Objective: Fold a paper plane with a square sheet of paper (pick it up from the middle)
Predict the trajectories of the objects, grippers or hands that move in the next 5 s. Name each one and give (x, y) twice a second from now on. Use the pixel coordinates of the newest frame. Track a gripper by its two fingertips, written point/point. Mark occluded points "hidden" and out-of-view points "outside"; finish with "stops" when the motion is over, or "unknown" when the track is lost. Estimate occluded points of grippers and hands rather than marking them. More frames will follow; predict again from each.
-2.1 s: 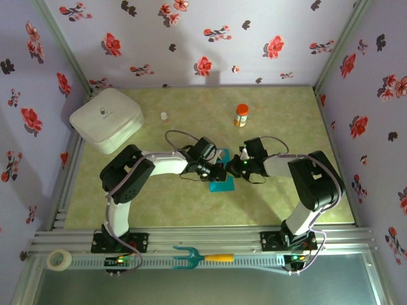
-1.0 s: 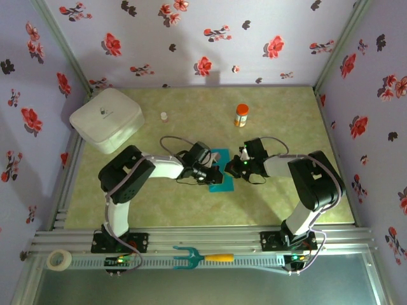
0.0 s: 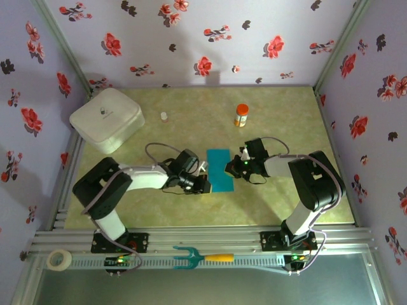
robot's left gripper: (211, 192)/(211, 192) (217, 184)/(218, 183) (216, 185)/(217, 185) (216, 185)/(217, 185) (216, 185)/(217, 185) (219, 177)/(221, 177) (218, 171)/(219, 171) (215, 177)/(216, 176) stops
robot's right gripper: (226, 171)/(226, 171) (226, 171)/(226, 171) (221, 172)/(222, 172) (220, 178)/(221, 178) (234, 166)/(234, 166) (235, 162)/(236, 164) (228, 177)/(233, 181) (227, 180)/(233, 185) (223, 179)/(230, 184) (223, 167)/(230, 173) (225, 164)/(229, 167)

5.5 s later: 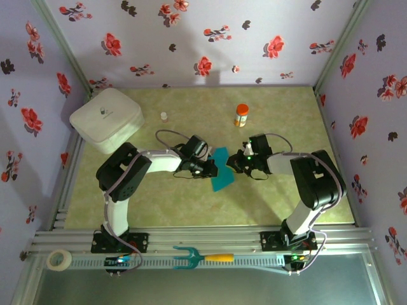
teal sheet of paper: (220, 168) (222, 166) (228, 162) (235, 160) (236, 161) (229, 164) (222, 168) (217, 171) stops
robot's left gripper: (217, 176)/(218, 176) (214, 164)/(217, 164) (192, 156)/(199, 156) (164, 159)/(184, 159) (155, 160)/(175, 157) (147, 163)/(168, 159) (150, 165)/(171, 161) (179, 165)/(191, 162) (194, 166)/(203, 164) (199, 170)/(207, 167) (203, 171)/(210, 168)
robot's right gripper: (226, 164)/(227, 165) (229, 161)/(229, 162) (231, 158)/(231, 158) (236, 156)/(236, 156) (235, 156)/(236, 156) (224, 159)/(224, 159) (207, 165)/(216, 166) (225, 166)/(226, 166) (224, 170)/(224, 170) stops

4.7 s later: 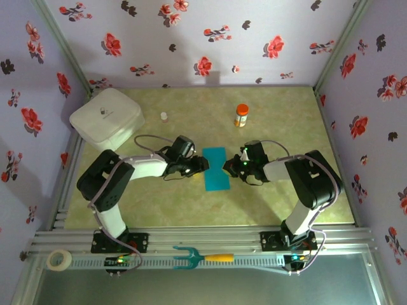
robot's left gripper: (201, 171)/(208, 168) (204, 171)/(210, 168) (205, 171)/(211, 168) (209, 167)/(215, 164) (210, 168)/(213, 166) (209, 168)/(210, 167) (206, 169)/(206, 168) stops
robot's right gripper: (223, 169)/(224, 169) (223, 169)/(224, 169) (223, 169)/(224, 169) (223, 169)/(224, 169) (223, 169)/(224, 169) (223, 168)/(225, 170) (221, 166)/(227, 168) (206, 190)/(214, 181) (205, 193)/(212, 182) (205, 187)/(210, 180) (207, 184)/(209, 181)

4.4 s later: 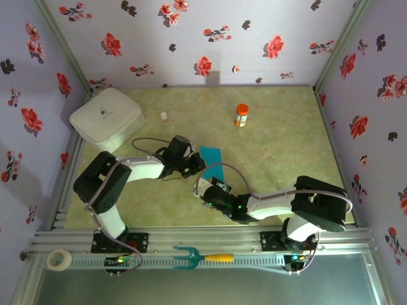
teal sheet of paper: (212, 168) (212, 168) (212, 168) (211, 167) (209, 167) (208, 172) stops
robot's left gripper: (206, 168)/(206, 168) (206, 168)/(206, 168) (206, 168)/(206, 168) (201, 168)/(207, 165) (189, 165)/(198, 161) (193, 161)/(197, 159) (206, 157)/(207, 157) (206, 167)/(207, 167) stops
robot's right gripper: (205, 189)/(210, 180) (207, 184)/(209, 181) (209, 183)/(209, 182) (210, 181)/(210, 181) (208, 181)/(208, 181) (204, 185)/(204, 185) (205, 188)/(205, 188) (206, 188)/(206, 188) (211, 183)/(211, 183) (214, 181)/(214, 180) (215, 181)/(216, 181)

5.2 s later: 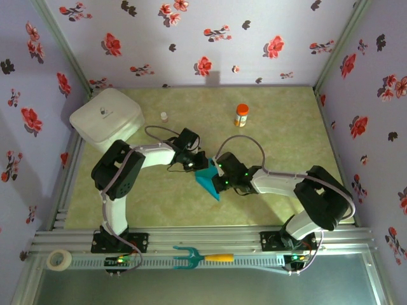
robot's left gripper: (206, 168)/(207, 167) (206, 168)/(207, 167) (206, 168)/(207, 167) (206, 168)/(207, 167) (206, 168)/(207, 167) (206, 167)/(207, 167) (206, 167)/(207, 167) (206, 168)/(207, 167) (201, 158)/(203, 158) (207, 178)/(207, 178) (208, 179)/(208, 179)

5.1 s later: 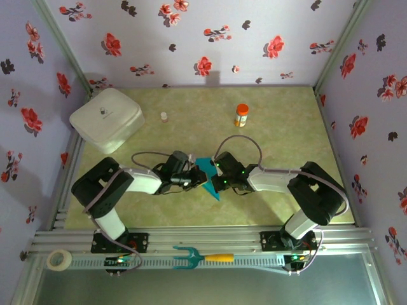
robot's right gripper: (215, 182)/(216, 182) (214, 182)/(217, 181) (210, 176)/(212, 176) (207, 190)/(207, 190) (208, 192)/(208, 192) (210, 194)/(210, 194) (210, 194)/(210, 194) (210, 196)/(210, 196) (212, 197)/(213, 197) (216, 198)/(216, 198) (218, 196)/(219, 196)

